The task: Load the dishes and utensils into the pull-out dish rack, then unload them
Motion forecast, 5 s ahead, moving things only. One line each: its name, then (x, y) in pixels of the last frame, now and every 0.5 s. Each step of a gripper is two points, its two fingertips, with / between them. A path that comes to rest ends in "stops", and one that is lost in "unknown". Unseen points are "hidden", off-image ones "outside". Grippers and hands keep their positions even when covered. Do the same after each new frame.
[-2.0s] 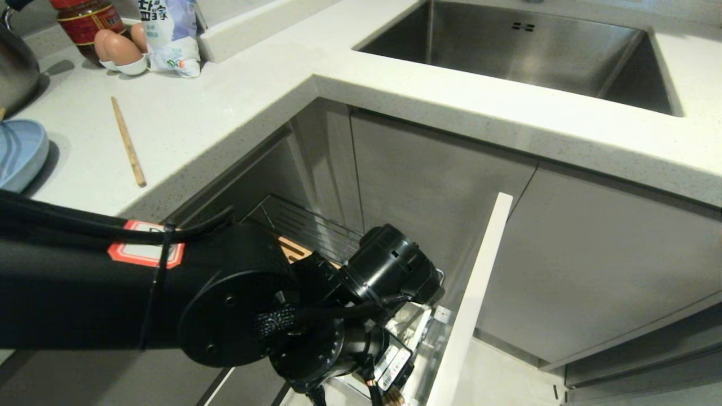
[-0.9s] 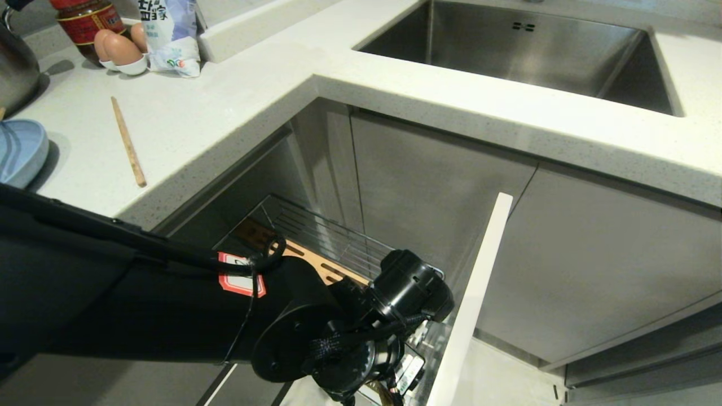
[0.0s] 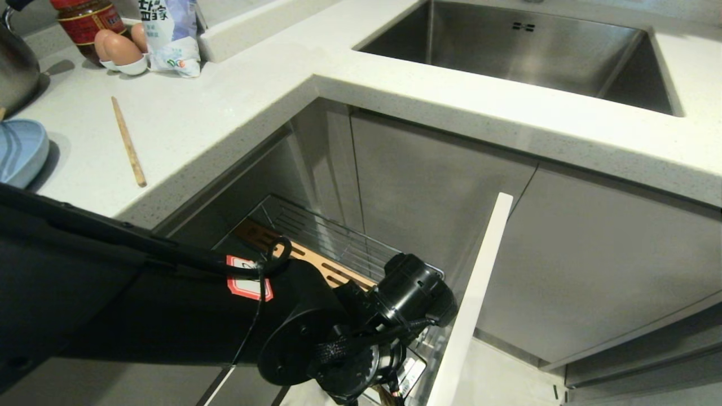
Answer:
metal spoon: hidden hidden hidden hidden hidden hidden hidden (269, 133) (193, 53) (70, 16) hidden
robot's left gripper: (390, 349)/(390, 349) (382, 333)/(382, 334) (369, 324)/(370, 324) (366, 320)/(367, 321) (360, 313)/(361, 313) (353, 293)/(355, 293) (335, 256)/(336, 257) (263, 149)/(264, 149) outside outside outside

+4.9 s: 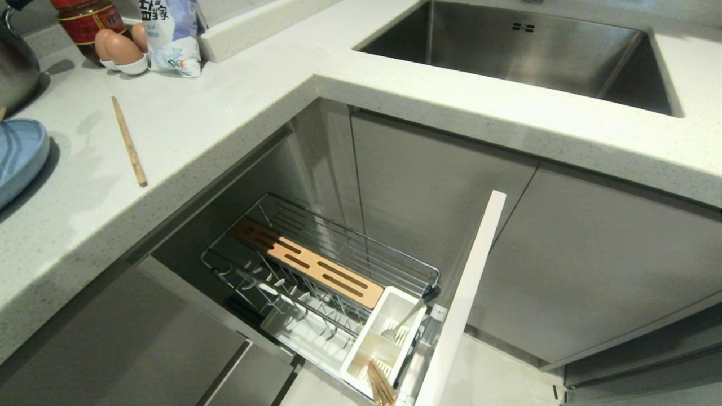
wooden chopstick: (1, 114) (1, 114) (1, 114) (1, 115) (3, 119) (8, 135) (23, 139) (105, 156) (97, 171) (48, 188) (42, 191)

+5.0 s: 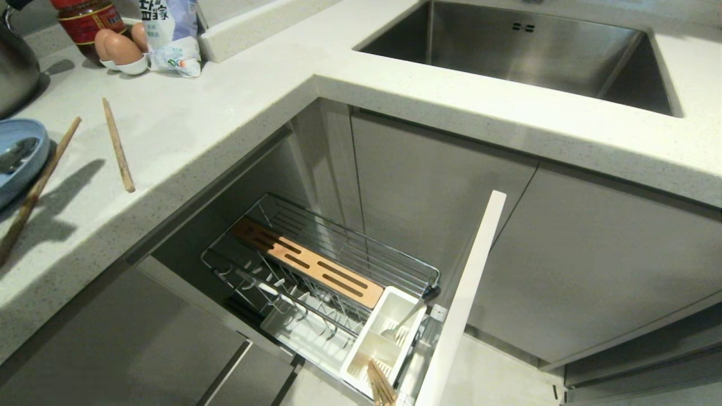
pull-out dish rack: (355, 297) (355, 297) (355, 297) (355, 297) (355, 297) (346, 292) (308, 273) (266, 251) (239, 236) (231, 231) (229, 230)
robot's left gripper: outside (294, 74)/(295, 73) (470, 274)/(472, 274) (497, 353)/(499, 354) (474, 341)/(476, 341) (431, 309)/(433, 309) (374, 270)/(375, 271) (315, 253)/(316, 253) (264, 231)/(265, 232) (272, 228)/(273, 229) (206, 141)/(207, 141)

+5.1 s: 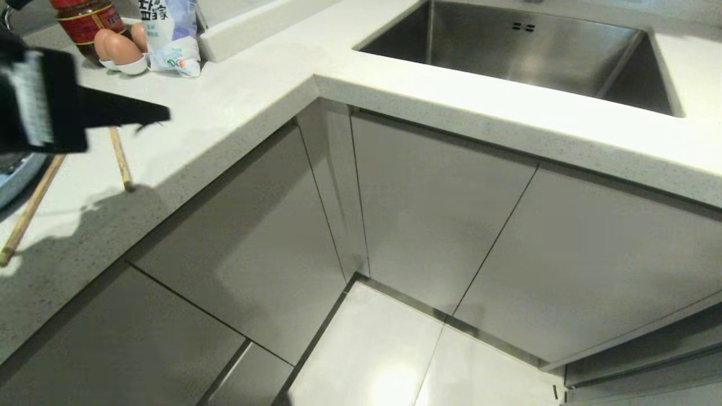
metal spoon: (9, 161) (9, 161) (9, 161) (9, 161) (9, 161) (12, 164) (31, 176) (74, 193) (114, 203) (148, 212) (167, 219)
pull-out dish rack: (229, 230) (229, 230) (229, 230) (229, 230) (229, 230) (231, 232) (241, 241) (260, 260) (275, 277) (286, 290) (292, 299)
wooden chopstick: (118, 145) (118, 145) (118, 145) (118, 145) (118, 145) (123, 147) (145, 154) (181, 169) (209, 183) (230, 198) (241, 208)
wooden chopstick: (44, 189) (44, 189) (44, 189) (44, 189) (44, 189) (49, 190) (75, 191) (123, 198) (158, 207) (186, 218) (201, 224)
robot's left gripper: (166, 118)/(168, 119) outside outside outside outside outside stops

